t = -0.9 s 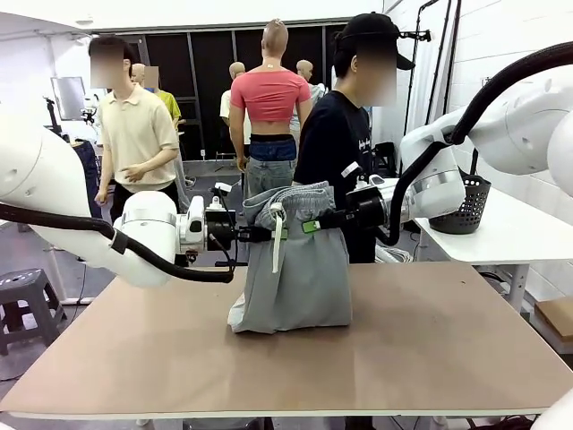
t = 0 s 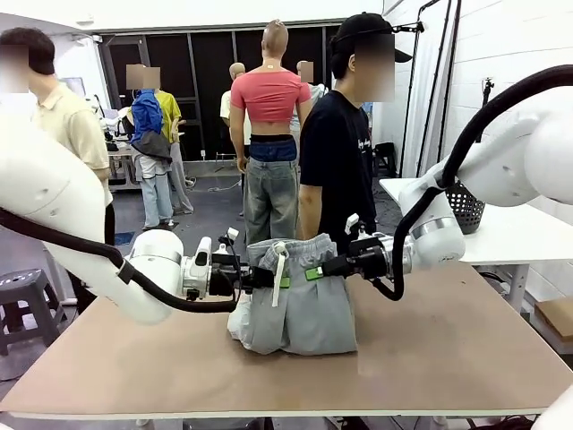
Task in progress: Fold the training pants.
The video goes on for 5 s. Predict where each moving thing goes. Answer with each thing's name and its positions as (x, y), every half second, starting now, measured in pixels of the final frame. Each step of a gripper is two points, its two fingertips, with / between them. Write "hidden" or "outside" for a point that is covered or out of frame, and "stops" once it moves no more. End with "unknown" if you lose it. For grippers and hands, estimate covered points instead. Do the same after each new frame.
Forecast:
robot's left gripper: (290, 284)/(289, 285) (289, 281)/(288, 283) (290, 280)/(289, 281) (290, 273)/(289, 275) (291, 279)/(290, 281) (291, 284)/(290, 286) (292, 289)/(291, 291) (285, 288)/(282, 293) (269, 273)/(260, 287) (235, 248)/(221, 266) (233, 247)/(220, 265)
robot's right gripper: (305, 278)/(305, 277) (302, 275)/(302, 274) (301, 274)/(301, 273) (301, 268)/(301, 267) (302, 275)/(301, 273) (302, 280)/(302, 278) (304, 286)/(303, 284) (311, 288)/(307, 282) (337, 281)/(325, 268) (357, 263)/(341, 249) (356, 269)/(340, 255)

